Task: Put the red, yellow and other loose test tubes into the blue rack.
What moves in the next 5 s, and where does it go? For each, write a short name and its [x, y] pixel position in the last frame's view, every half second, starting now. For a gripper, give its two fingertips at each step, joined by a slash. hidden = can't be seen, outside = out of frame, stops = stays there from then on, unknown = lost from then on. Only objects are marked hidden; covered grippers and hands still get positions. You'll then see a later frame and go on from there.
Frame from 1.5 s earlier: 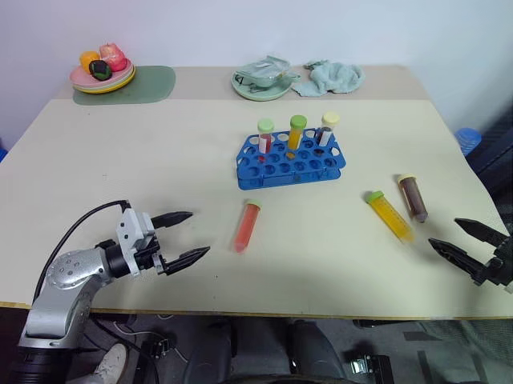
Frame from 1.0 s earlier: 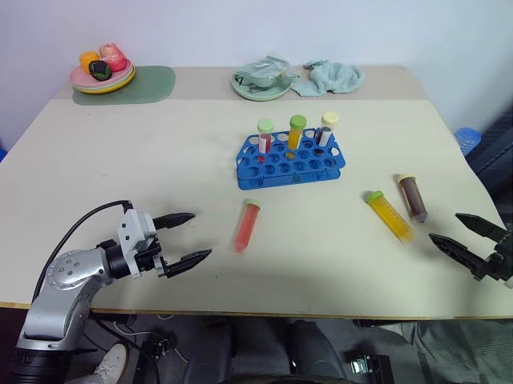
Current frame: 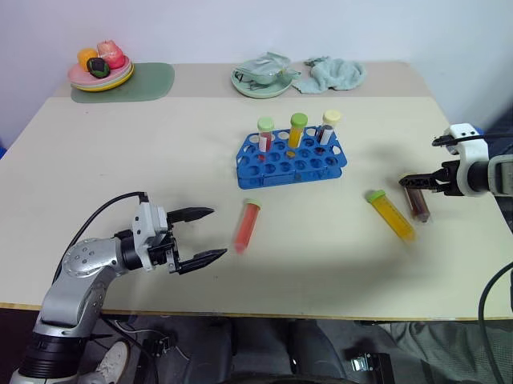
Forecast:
dark brown test tube with cream cap: [415, 198] [414, 197] [414, 196] [413, 194] [411, 192] [364, 130] [337, 120] [331, 133] [326, 139] [331, 140] [334, 142]
yellow test tube with green cap: [391, 215] [390, 214] [389, 214] [388, 213] [386, 212] [382, 210] [379, 211] [381, 210] [380, 210] [380, 210] [389, 207]
red test tube with light green cap: [246, 226] [245, 226] [244, 225] [244, 225] [243, 225] [240, 226] [238, 225] [236, 226] [237, 225] [237, 225] [241, 225]
blue test tube rack: [291, 158] [290, 157] [289, 156] [287, 156] [286, 156] [282, 156] [280, 156] [277, 156] [278, 156] [281, 155] [286, 155]
left gripper: [215, 210]/[228, 250] [219, 216]/[230, 258] [224, 222]/[232, 267] [224, 223]/[233, 269] [223, 226]/[232, 270] [221, 224]/[231, 269] [219, 221]/[230, 264] [213, 219]/[225, 263] [212, 217]/[224, 261] [214, 217]/[226, 261] [224, 218]/[230, 264]
right gripper: [399, 182]/[429, 179] [397, 184]/[425, 180] [394, 186]/[421, 181] [395, 187]/[417, 180] [396, 188]/[412, 180] [352, 123]/[370, 115] [333, 108]/[348, 105] [325, 123]/[342, 121] [320, 128]/[338, 125] [325, 119]/[358, 113] [358, 162]/[389, 146]

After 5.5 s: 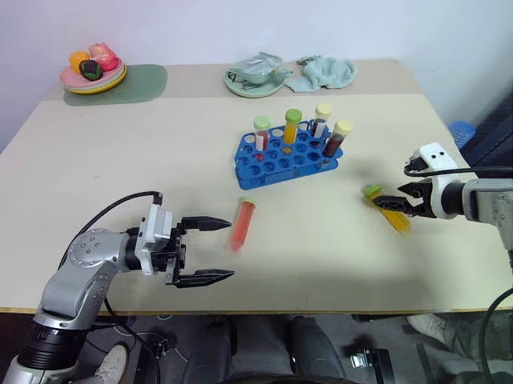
yellow test tube with green cap: [388, 209] [387, 210] [385, 210] [376, 197] [351, 171] [326, 144] [318, 131] [308, 134] [301, 135] [299, 142] [300, 148]
left gripper: [232, 225]/[235, 273] [231, 230]/[234, 278] [230, 229]/[234, 276] [224, 220]/[232, 264] [211, 203]/[228, 238] [199, 186]/[224, 212] [196, 180]/[225, 204] [201, 182]/[230, 206] [191, 182]/[221, 205] [184, 184]/[216, 207] [189, 186]/[219, 207]
right gripper: [373, 201]/[398, 188] [363, 203]/[385, 191] [365, 202]/[383, 192] [359, 188]/[373, 179] [337, 158]/[353, 149] [316, 127]/[333, 119] [311, 113]/[329, 110] [303, 118]/[321, 117] [297, 118]/[316, 118] [295, 127]/[313, 128] [292, 140]/[321, 131]

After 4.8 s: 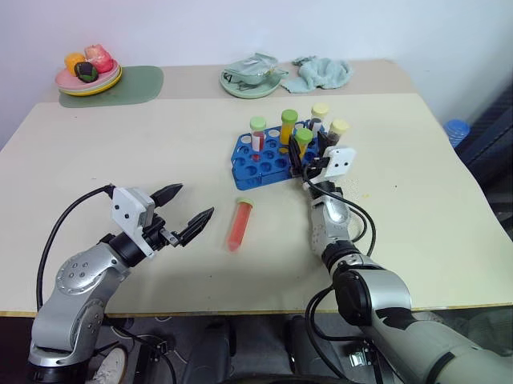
dark brown test tube with cream cap: [332, 142] [332, 142] [333, 142] [335, 142] [335, 142] [336, 143] [340, 143] [337, 143] [342, 144] stops
left gripper: [183, 185]/[214, 207] [197, 187]/[227, 207] [202, 184]/[233, 200] [198, 187]/[229, 201] [189, 189]/[222, 203] [194, 179]/[227, 195] [207, 162]/[240, 184] [205, 174]/[236, 190] [199, 174]/[232, 197] [217, 175]/[247, 202] [233, 180]/[262, 206]
right gripper: [290, 134]/[320, 131] [295, 147]/[322, 130] [328, 161]/[354, 142] [321, 135]/[348, 113] [303, 119]/[329, 95] [315, 136]/[340, 112] [335, 163]/[360, 138] [374, 234]/[383, 200] [375, 236]/[379, 203] [362, 237]/[365, 204] [358, 240]/[361, 207]

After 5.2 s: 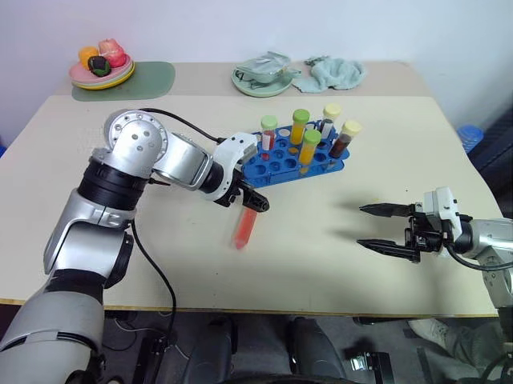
red test tube with light green cap: [247, 223] [246, 223] [243, 223] [239, 221] [238, 219] [240, 201] [261, 140] [290, 145] [287, 145] [286, 145] [282, 149]
left gripper: [240, 182]/[268, 208] [240, 200]/[268, 211] [237, 206]/[261, 212] [237, 208]/[255, 213] [237, 207]/[251, 211] [240, 184]/[255, 190] [259, 116]/[278, 128] [289, 126]/[306, 138] [285, 126]/[302, 140] [283, 128]/[301, 141] [278, 134]/[295, 146]
right gripper: [357, 241]/[359, 208] [354, 243]/[358, 210] [352, 245]/[356, 212] [350, 243]/[355, 210] [349, 242]/[354, 209] [348, 237]/[352, 205] [345, 227]/[352, 196] [350, 218]/[358, 186] [359, 215]/[371, 186] [370, 211]/[385, 184] [370, 207]/[387, 180]

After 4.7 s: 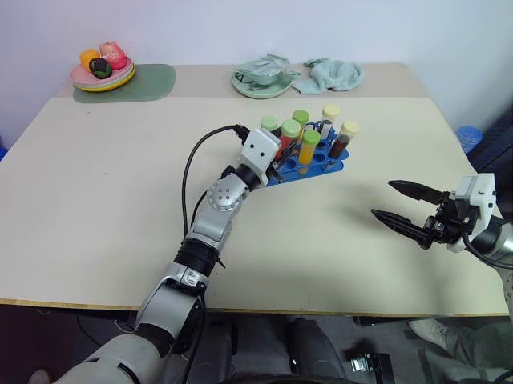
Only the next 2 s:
red test tube with light green cap: [284, 146] [281, 151] [279, 155] stops
left gripper: [281, 128]/[297, 142] [276, 138]/[294, 150] [268, 143]/[294, 158] [256, 141]/[290, 163] [232, 148]/[262, 170]
right gripper: [371, 210]/[388, 182] [369, 205]/[386, 178] [366, 203]/[384, 176] [370, 208]/[388, 181] [383, 218]/[402, 194]

